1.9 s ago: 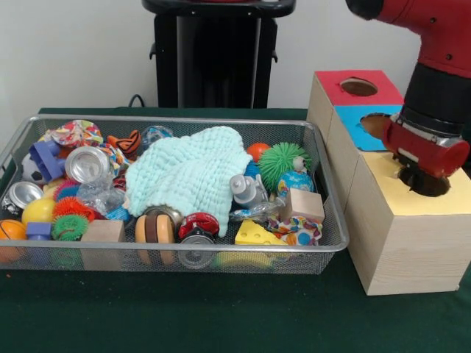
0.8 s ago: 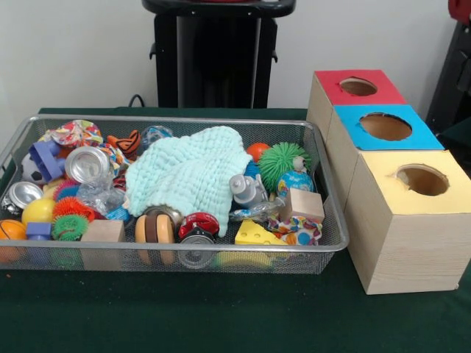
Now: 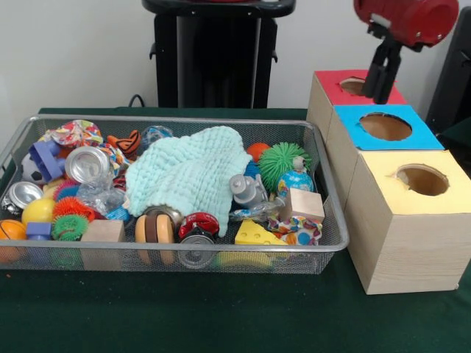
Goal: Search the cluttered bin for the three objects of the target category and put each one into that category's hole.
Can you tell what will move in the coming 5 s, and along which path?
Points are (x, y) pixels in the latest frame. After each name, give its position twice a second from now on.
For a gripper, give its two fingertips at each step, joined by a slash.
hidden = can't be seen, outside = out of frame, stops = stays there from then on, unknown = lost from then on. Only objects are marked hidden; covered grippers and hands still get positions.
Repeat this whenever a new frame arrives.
gripper: (369, 93)/(369, 93) (349, 110)/(349, 110) (342, 146)/(342, 146) (318, 189)/(318, 189) (271, 228)/(271, 228) (272, 252)/(272, 252) (326, 255)/(326, 255) (360, 241)/(360, 241) (323, 241)/(302, 219) (280, 234)/(261, 213) (300, 236)/(281, 216)

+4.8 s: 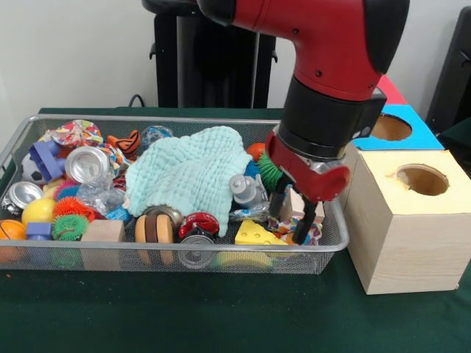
crumpled polka-dot paper: (296, 234) (296, 234) (296, 234) (296, 234) (296, 234) (296, 234) (296, 234) (295, 233) (294, 233) (293, 235) (291, 243)
gripper: (289, 236)/(271, 215) (321, 241)/(301, 222) (326, 246)/(304, 229) (324, 249)/(300, 232) (325, 248)/(302, 232) (329, 244)/(306, 230) (328, 243)/(305, 230) (329, 236)/(306, 224) (324, 229)/(302, 217) (320, 238)/(297, 226) (300, 274)/(277, 261)

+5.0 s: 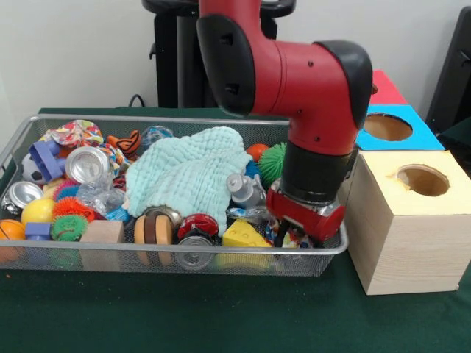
crumpled polka-dot paper: (291, 243) (289, 250) (289, 249) (296, 232) (333, 194) (346, 154) (372, 111) (401, 79) (417, 97) (419, 138) (418, 152)
gripper: (301, 272)/(278, 259) (287, 278)/(279, 273) (283, 274)/(283, 274) (290, 248)/(290, 248) (320, 197)/(320, 197) (347, 159)/(347, 159) (363, 112)/(363, 112) (401, 79)/(401, 79) (415, 98)/(415, 98) (416, 137)/(416, 137) (422, 155)/(422, 155)

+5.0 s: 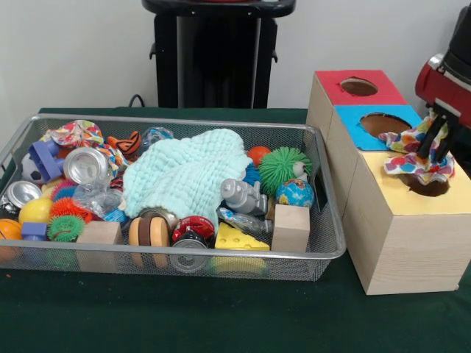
crumpled polka-dot paper: (418, 152) (418, 160) hidden hidden (418, 200) (418, 200) (418, 200) (418, 200) (418, 197) (419, 184) (431, 153)
gripper: (422, 156)/(422, 156) (415, 174)/(415, 174) (396, 223)/(396, 223) (397, 221)/(397, 221) (398, 219)/(395, 217) (398, 219)/(396, 217) (399, 219)/(399, 219) (399, 219)/(399, 219) (399, 219)/(399, 219) (405, 196)/(405, 196) (425, 146)/(425, 146)

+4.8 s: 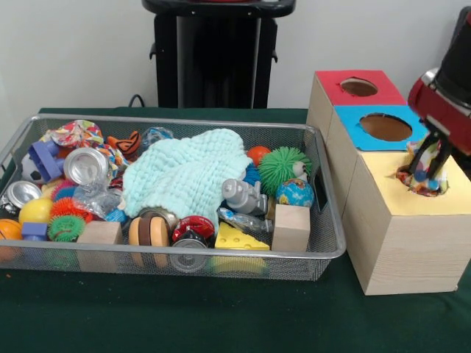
crumpled polka-dot paper: (422, 172) (444, 124) (451, 105) (459, 132) (460, 161) (453, 166) (437, 143) (436, 166) (438, 185) (432, 197) (433, 199)
gripper: (414, 169)/(414, 169) (449, 112)/(449, 112) (461, 88)/(461, 88) outside outside (463, 159)/(463, 159) (439, 137)/(439, 137) (432, 160)/(432, 160) (418, 186)/(418, 186) (407, 205)/(407, 205) (409, 206)/(409, 206)

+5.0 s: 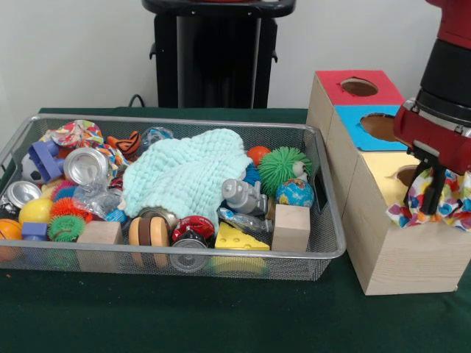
crumpled polka-dot paper: (433, 199) (432, 194) (430, 182) (428, 170) (431, 166) (434, 168) (435, 169) (436, 171) (436, 174) (439, 187) (437, 194)
gripper: (409, 206)/(409, 206) (414, 199)/(414, 199) (407, 181)/(407, 181) (401, 164)/(401, 164) (400, 160)/(400, 160) (407, 163)/(407, 163) (408, 165)/(408, 165) (409, 166)/(409, 166) (410, 167)/(410, 167) (418, 205)/(418, 205) (413, 214)/(413, 214)

